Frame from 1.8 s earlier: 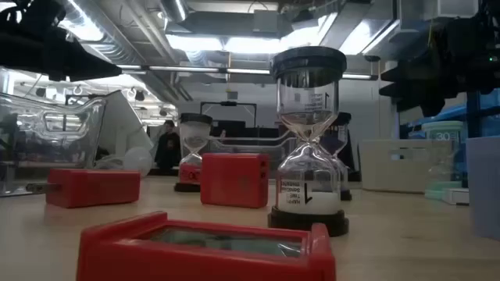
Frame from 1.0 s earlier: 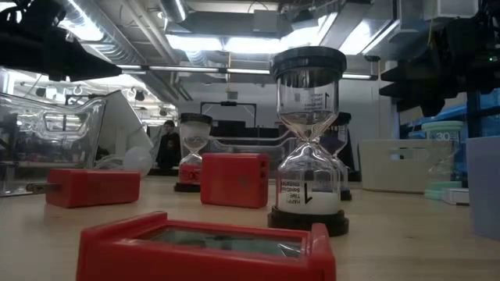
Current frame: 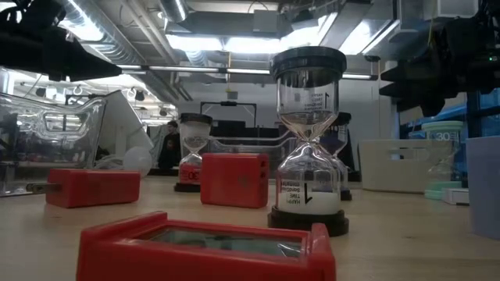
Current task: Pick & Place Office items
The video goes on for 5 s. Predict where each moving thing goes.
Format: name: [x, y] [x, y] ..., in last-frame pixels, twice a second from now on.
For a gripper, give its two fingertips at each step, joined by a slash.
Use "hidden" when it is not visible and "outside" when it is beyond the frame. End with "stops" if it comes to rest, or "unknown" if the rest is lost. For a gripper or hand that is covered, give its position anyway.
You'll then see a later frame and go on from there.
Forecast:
mint green hourglass: [444, 160] [444, 160] [444, 160] [444, 160] [445, 160] [447, 160] [445, 159] [430, 136] [415, 112] [401, 93] [393, 103]
robot's left gripper: [119, 73]/[122, 72] [119, 73]/[122, 72] [116, 76]/[120, 75] [116, 77]/[120, 76] [115, 79]/[119, 79] [115, 83]/[119, 83] [115, 83]/[119, 83] [115, 83]/[119, 83] [115, 83]/[119, 83] [115, 84]/[119, 84] [114, 87]/[118, 88]
robot's right gripper: [380, 71]/[379, 86] [378, 65]/[379, 82] [375, 32]/[375, 59] [401, 65]/[391, 96] [437, 107]/[423, 125] [447, 120]/[432, 132] [444, 125]/[431, 133] [452, 126]/[442, 133] [453, 123]/[442, 131] [383, 43]/[381, 52] [391, 89]/[401, 90]

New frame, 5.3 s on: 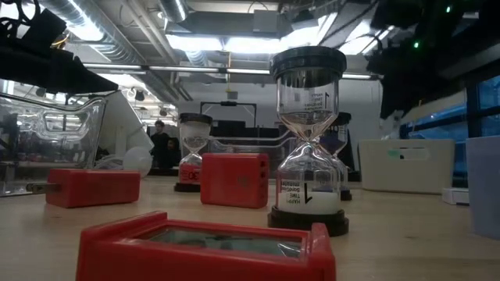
mint green hourglass: [393, 130] [395, 159] [395, 164] stops
robot's right gripper: [383, 116]/[395, 117] [378, 133]/[394, 134] [369, 143]/[383, 144] [355, 128]/[375, 130] [390, 100]/[411, 107] [470, 66]/outside outside outside outside outside outside

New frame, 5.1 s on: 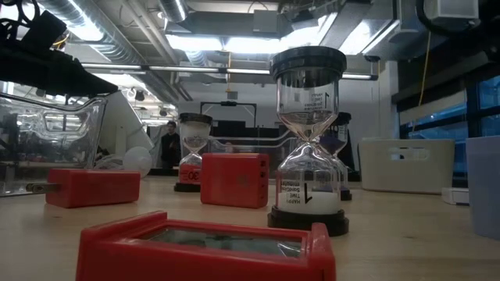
black-capped hourglass with blue sand: hidden hidden [421, 84] [402, 105] [403, 136] [407, 159] [407, 163] stops
robot's right gripper: outside outside [417, 59]/[432, 62] [399, 86]/[412, 83] [404, 112]/[410, 106] [405, 135]/[412, 129] [400, 137]/[407, 132] [396, 138]/[404, 132] [395, 138]/[404, 131] [395, 115]/[406, 109] [332, 84]/[344, 93]

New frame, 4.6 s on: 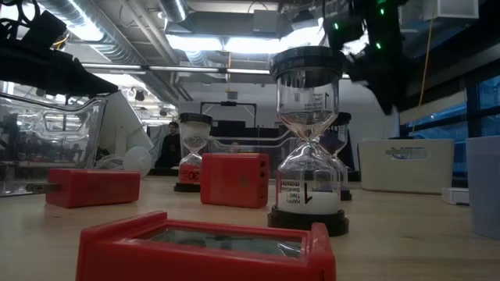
black-capped hourglass with purple sand: [332, 156] [332, 156] [332, 156] [332, 156] [332, 156] [332, 156] [335, 151] [352, 128] [369, 104] [377, 115] [381, 141]
robot's right gripper: [383, 108]/[396, 103] [326, 76]/[338, 87] [335, 74]/[339, 91] [339, 93]/[335, 99] [337, 119]/[334, 124] [324, 120]/[324, 126] [326, 120]/[325, 125] [325, 96]/[327, 105] [359, 73]/[367, 79] [366, 94]/[376, 94] [372, 124]/[383, 122]

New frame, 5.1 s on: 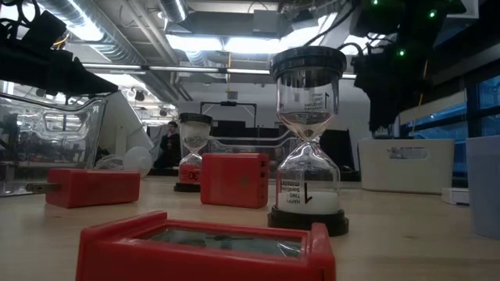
black-capped hourglass with purple sand: [381, 147] [381, 156] [380, 162] stops
black-capped hourglass with red sand: [194, 153] [194, 153] [194, 153] [194, 153] [194, 153] [194, 153] [194, 153] [194, 153] [195, 153] [199, 153] [208, 147]
robot's left gripper: [114, 89]/[118, 89] [114, 89]/[118, 89] [114, 89]/[118, 89] [114, 89]/[118, 89] [114, 89]/[118, 88] [123, 66]/[122, 54] [150, 45]/[149, 31] [191, 81]/[186, 64] [199, 119]/[193, 108] [211, 128]/[208, 122] [213, 125]/[211, 120]
robot's right gripper: [372, 125]/[383, 122] [370, 138]/[383, 134] [363, 136]/[377, 133] [353, 112]/[371, 110] [301, 63]/[311, 73] [297, 49]/[306, 64] [303, 57]/[313, 65] stops

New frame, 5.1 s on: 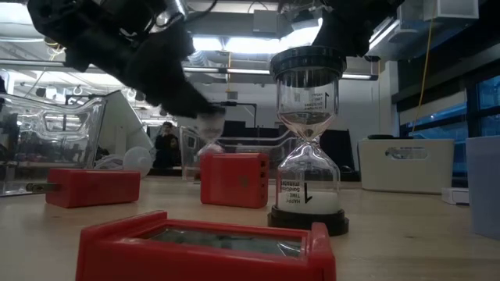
black-capped hourglass with red sand: [211, 144] [270, 140] [295, 153] [296, 155] [296, 155] [296, 155] [296, 155] [296, 155] [296, 155] [296, 155] [312, 129]
robot's left gripper: [219, 115]/[217, 109] [275, 119]/[279, 113] [297, 126]/[303, 123] [296, 129]/[301, 125] [295, 125]/[301, 119] [242, 95]/[244, 85] [189, 72]/[190, 69] [164, 63]/[167, 63] [159, 65]/[162, 66] [157, 59]/[161, 62] [158, 54]/[163, 59]
robot's right gripper: [304, 58]/[313, 65] [305, 60]/[315, 66] [310, 65]/[320, 70] [310, 65]/[320, 70] [311, 65]/[319, 71] [309, 66]/[321, 81] [294, 96]/[299, 102] [286, 110]/[296, 120] [280, 126]/[292, 134] [283, 128]/[290, 133] [297, 96]/[304, 105]

